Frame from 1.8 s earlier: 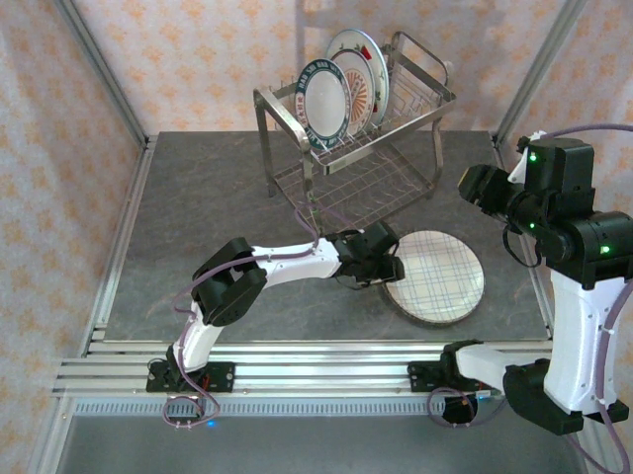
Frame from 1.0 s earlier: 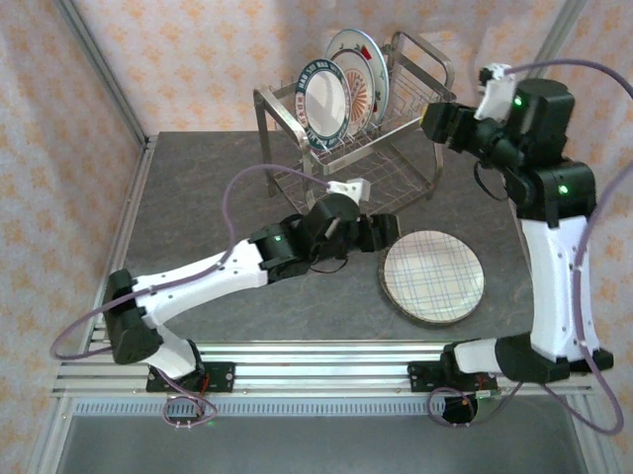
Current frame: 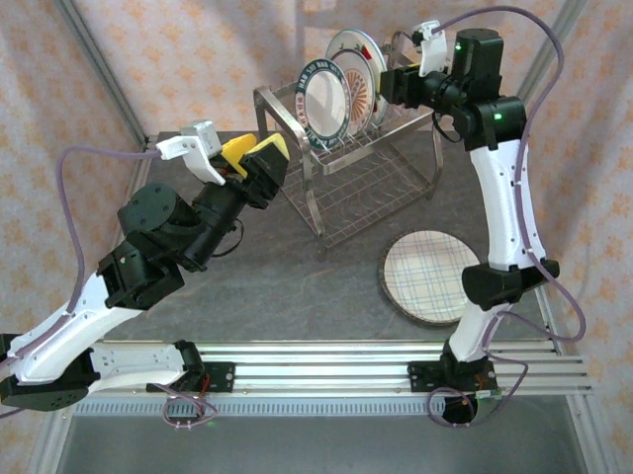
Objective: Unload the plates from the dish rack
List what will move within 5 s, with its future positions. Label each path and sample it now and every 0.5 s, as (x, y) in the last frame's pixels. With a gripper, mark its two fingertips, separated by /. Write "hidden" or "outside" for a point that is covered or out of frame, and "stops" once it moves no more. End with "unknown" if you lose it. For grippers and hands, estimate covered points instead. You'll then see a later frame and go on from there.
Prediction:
white watermelon-pattern plate: (357, 79) (357, 79) (357, 79) (356, 78) (356, 78) (355, 79) (360, 75) (369, 64) (378, 54) (403, 46) (443, 50)
robot's left gripper: (252, 136)/(278, 135) (254, 137)/(280, 137) (256, 137)/(282, 137) (257, 138)/(282, 137) (258, 140)/(284, 140) (260, 141)/(285, 140) (262, 142)/(287, 141) (271, 142)/(296, 142) (278, 143)/(302, 144) (317, 149)/(340, 149) (378, 158)/(399, 149)
robot's right gripper: (380, 78)/(397, 73) (374, 72)/(387, 69) (372, 72)/(382, 69) (375, 69)/(379, 68) (375, 67)/(379, 66) (373, 65)/(377, 64) (380, 58)/(383, 57) (388, 46)/(390, 46) (408, 38)/(411, 37) (433, 28)/(435, 28) (491, 36)/(494, 36)

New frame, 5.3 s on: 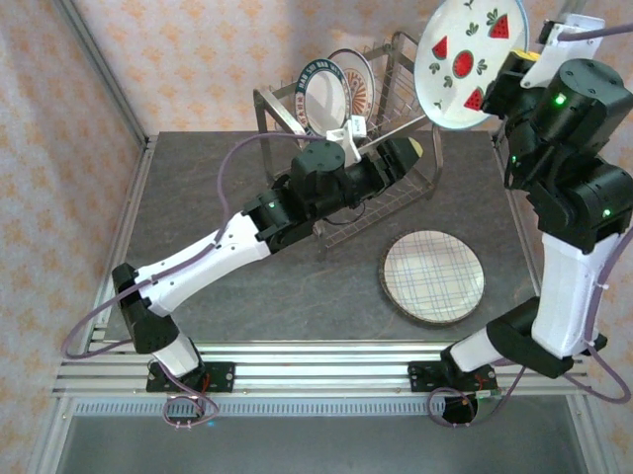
white watermelon-pattern plate: (472, 59) (464, 80) (464, 86) (453, 78) (390, 69) (309, 96) (228, 122) (217, 165) (224, 211) (227, 235) (228, 242)
robot's left gripper: (401, 162)/(417, 147) (423, 153)/(435, 133) (430, 135)/(433, 129) (415, 120)/(415, 119) (354, 107)/(355, 106) (263, 96)/(263, 95) (200, 146)/(200, 145) (199, 217)/(199, 216) (210, 250)/(211, 249) (219, 261)/(219, 260) (220, 266)/(220, 265)
robot's right gripper: (519, 54)/(522, 55) (515, 83)/(518, 84) (514, 93)/(516, 94) (495, 89)/(512, 95) (427, 82)/(459, 83) (375, 78)/(403, 73) (315, 117)/(339, 96) (284, 161)/(300, 131) (278, 173)/(294, 143) stops

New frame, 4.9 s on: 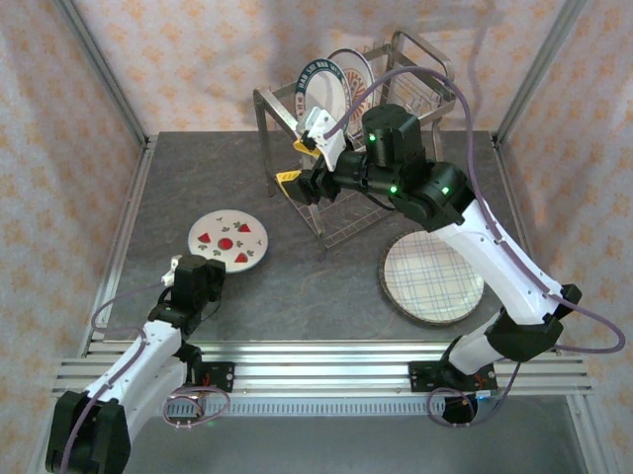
robot's left gripper: (219, 264)/(219, 263) (221, 270)/(221, 269) (223, 271)/(223, 270) (224, 279)/(226, 269) (222, 282)/(226, 265) (211, 271)/(220, 245) (200, 194)/(216, 168) (230, 123)/(253, 112) (241, 114)/(265, 107) (240, 105)/(263, 98) (237, 103)/(261, 97)
robot's right gripper: (279, 177)/(295, 148) (279, 177)/(295, 148) (280, 178)/(295, 150) (280, 179)/(296, 151) (282, 175)/(299, 148) (309, 114)/(339, 94) (358, 48)/(391, 41) (369, 65)/(392, 64) (359, 80)/(376, 79) (354, 87)/(366, 87) (357, 85)/(363, 85)

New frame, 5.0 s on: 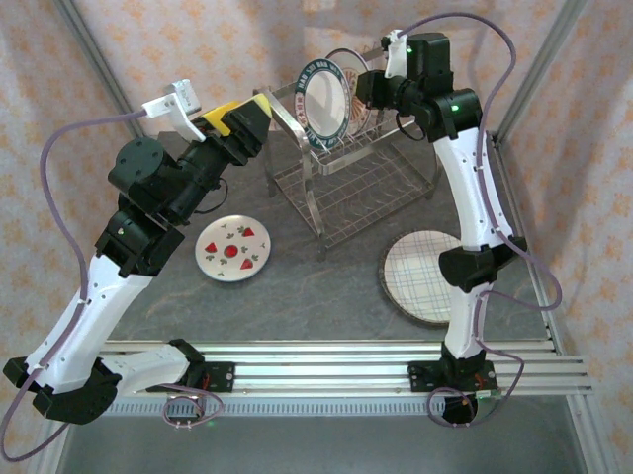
orange sunburst plate: (347, 93) (349, 93) (355, 81) (361, 69) (382, 55) (408, 40) (412, 39) (401, 49) (390, 58) (359, 55) (322, 47)
robot's left gripper: (237, 103)/(261, 97) (236, 101)/(261, 94) (235, 98)/(260, 92) (238, 95)/(263, 89) (254, 90)/(276, 82) (310, 97)/(329, 83) (356, 117)/(371, 97) (365, 104)/(373, 89) (367, 100)/(369, 95) (356, 92)/(356, 90) (307, 80)/(307, 79)
robot's right gripper: (357, 85)/(363, 85) (363, 84)/(366, 84) (362, 82)/(364, 82) (376, 67)/(378, 67) (403, 45)/(406, 45) (442, 32)/(444, 33) (437, 45)/(439, 46) (423, 64)/(424, 64) (422, 70)/(424, 71) (409, 65)/(418, 68) (384, 65)/(406, 68)

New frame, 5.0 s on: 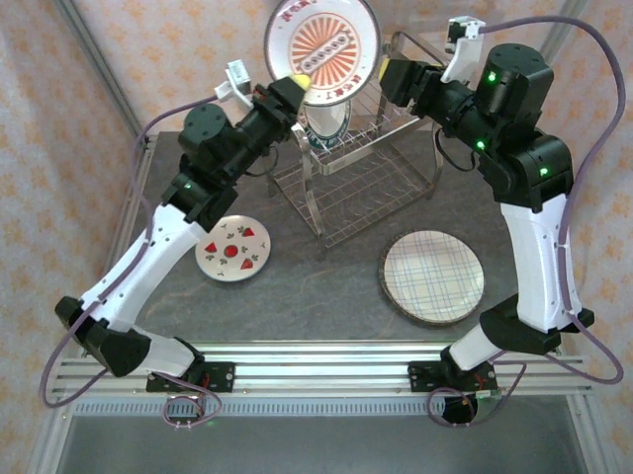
orange sunburst plate: (322, 47) (231, 60) (227, 137) (224, 213) (227, 231) (229, 239) (231, 243) stops
robot's left gripper: (305, 80)/(305, 79) (225, 97)/(225, 96) (205, 177)/(206, 176) (219, 237)/(219, 235) (222, 256)/(222, 255) (225, 256)/(225, 255) (227, 260)/(227, 259) (228, 262)/(228, 260) (230, 263)/(230, 262) (231, 268)/(232, 258) (230, 269)/(233, 255)
robot's right gripper: (383, 66)/(405, 68) (313, 121)/(336, 99) (281, 148)/(301, 115) (278, 155)/(298, 127) (275, 166)/(293, 140) (276, 169)/(293, 143) stops

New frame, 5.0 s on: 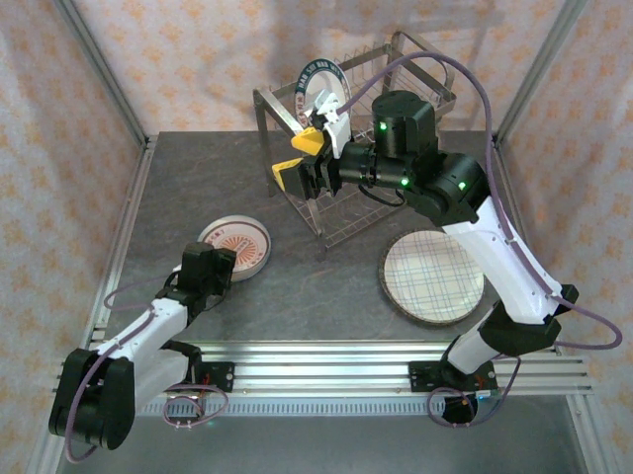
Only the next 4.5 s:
robot's left gripper: (230, 269)/(233, 256) (230, 275)/(234, 259) (227, 279)/(233, 261) (222, 280)/(230, 258) (210, 216)/(221, 191) (241, 140)/(258, 126) (250, 129)/(271, 122) (253, 128)/(275, 121) stops
robot's right gripper: (275, 170)/(292, 145) (275, 172)/(292, 148) (275, 172)/(292, 148) (277, 170)/(295, 146) (336, 80)/(368, 70) (331, 84)/(356, 84) (329, 93)/(344, 94) (336, 95)/(342, 96) (340, 97)/(342, 96) (335, 91)/(337, 90)

